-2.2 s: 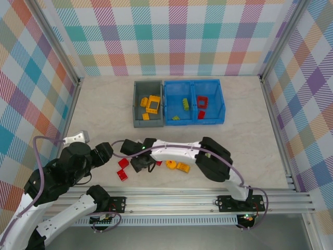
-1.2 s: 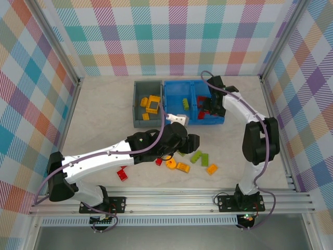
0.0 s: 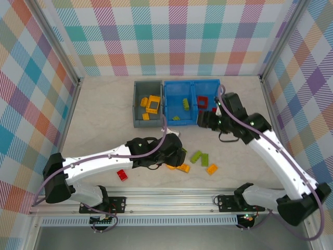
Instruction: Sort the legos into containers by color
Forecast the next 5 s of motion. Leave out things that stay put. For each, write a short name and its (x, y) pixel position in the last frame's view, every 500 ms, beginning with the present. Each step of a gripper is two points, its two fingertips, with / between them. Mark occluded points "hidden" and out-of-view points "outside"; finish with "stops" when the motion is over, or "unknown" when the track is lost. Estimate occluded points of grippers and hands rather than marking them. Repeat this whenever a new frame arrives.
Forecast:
round orange lego piece: (171, 162) hidden hidden hidden hidden hidden hidden hidden (156, 115) stops
robot's left gripper: (168, 151)/(181, 156) (165, 163)/(179, 161) (165, 166)/(178, 158) (166, 165)/(174, 159) (161, 144)/(168, 140) (139, 111)/(146, 109) (141, 111)/(151, 110) (127, 109)/(139, 105) (82, 150)/(95, 143) (79, 162)/(91, 154) (85, 162)/(97, 155)
robot's right gripper: (200, 119)/(213, 122) (203, 148)/(216, 149) (201, 152)/(213, 151) (201, 152)/(213, 151) (197, 151)/(208, 150) (161, 150)/(173, 141) (162, 147)/(175, 138) (153, 155)/(166, 146) (115, 172)/(129, 162) (118, 166)/(130, 157) (122, 163)/(129, 159)

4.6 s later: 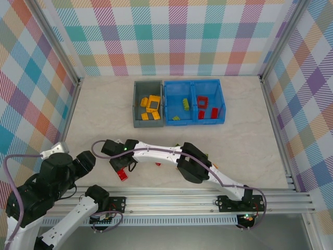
robot's left gripper: (79, 162)/(91, 154) (89, 160)/(101, 153) (134, 137)/(144, 133) (177, 140)/(190, 142) (179, 142)/(192, 144) (154, 150)/(167, 150) (153, 154)/(165, 152) (159, 153)/(162, 152) (174, 120)/(178, 120) (174, 113)/(178, 113) (173, 108)/(182, 108)
robot's right gripper: (117, 165)/(129, 158) (126, 162)/(133, 158) (193, 110)/(202, 110) (207, 110)/(214, 111) (204, 111)/(215, 113) (196, 103)/(210, 105) (190, 151)/(202, 148) (187, 154)/(199, 151) (195, 140)/(207, 137) (192, 134)/(205, 132) (193, 137)/(206, 135)

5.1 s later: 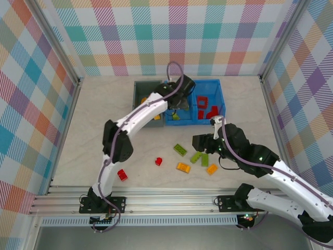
robot's left gripper: (172, 103)/(182, 103) (171, 103)/(178, 102) (174, 113)/(184, 112) (173, 114)/(183, 113) (174, 116)/(182, 115) (179, 112)/(186, 112) (175, 112)/(182, 112) (158, 128)/(168, 128) (143, 152)/(153, 152) (146, 152)/(155, 152) (146, 152)/(155, 152)
robot's right gripper: (194, 137)/(206, 136) (194, 139)/(207, 137) (194, 139)/(208, 137) (194, 141)/(208, 139) (195, 142)/(208, 140) (195, 143)/(208, 142) (195, 143)/(208, 142) (196, 146)/(209, 146) (195, 149)/(206, 152) (191, 153)/(200, 158) (192, 156)/(196, 159)

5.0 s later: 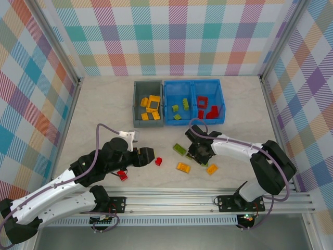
narrow green brick: (191, 154) (190, 153) (186, 139) (180, 121) (182, 114) (187, 115) stops
robot's left gripper: (146, 152)/(155, 152) (147, 152)/(155, 152) (148, 150)/(157, 150) (151, 145)/(160, 145) (159, 137)/(169, 138) (159, 139)/(169, 139) (169, 156)/(180, 160) (181, 166)/(184, 180) (185, 164)/(183, 178) (188, 161)/(186, 173) (185, 166)/(184, 172)
robot's right gripper: (192, 156)/(196, 159) (188, 147)/(197, 153) (187, 148)/(195, 153) (187, 132)/(192, 134) (182, 108)/(187, 109) (177, 109)/(186, 109) (185, 103)/(198, 103) (204, 146)/(219, 146) (210, 154)/(224, 156) stops

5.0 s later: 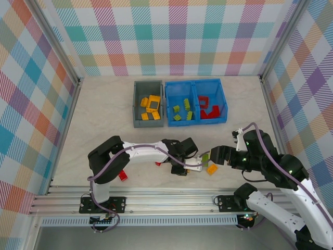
long orange brick: (183, 168) (176, 137) hidden hidden (140, 113) stops
small red brick: (159, 161) (159, 161) (159, 161) (159, 161) (159, 161) (159, 161) (159, 161) hidden hidden hidden (213, 102)
robot's left gripper: (185, 166)/(184, 171) (174, 137)/(177, 141) (148, 103)/(153, 105) (141, 105)/(146, 107) (139, 105)/(148, 107) (121, 116)/(133, 115) (113, 153)/(125, 152) (116, 154)/(128, 154) (153, 139)/(165, 140) (180, 121)/(193, 122) (187, 122)/(199, 123)
robot's right gripper: (210, 154)/(224, 157) (203, 145)/(216, 146) (170, 132)/(182, 129) (170, 130)/(181, 126) (174, 134)/(187, 131) (156, 158)/(169, 156) (154, 161)/(167, 163) (159, 161)/(162, 161) (195, 116)/(199, 117) (208, 95)/(212, 96) (207, 97)/(214, 97)

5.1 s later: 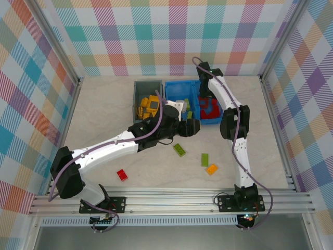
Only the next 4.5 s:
wide studded green brick: (179, 150) (179, 150) hidden (179, 150) (181, 141) (184, 128) hidden (183, 107) stops
robot's left gripper: (187, 123)/(199, 124) (189, 138)/(201, 141) (171, 149)/(185, 146) (171, 150)/(182, 144) (177, 147)/(181, 145) (178, 105)/(182, 103) (180, 95)/(184, 94) (177, 99)/(185, 98) (168, 92)/(178, 89) (99, 135)/(110, 128)
robot's right gripper: (206, 96)/(215, 97) (208, 82)/(219, 84) (205, 130)/(218, 132) (207, 138)/(218, 138) (206, 141)/(217, 142) (201, 124)/(210, 125) (196, 112)/(206, 114) (195, 112)/(205, 114) (194, 118)/(205, 118) (141, 172)/(152, 162)

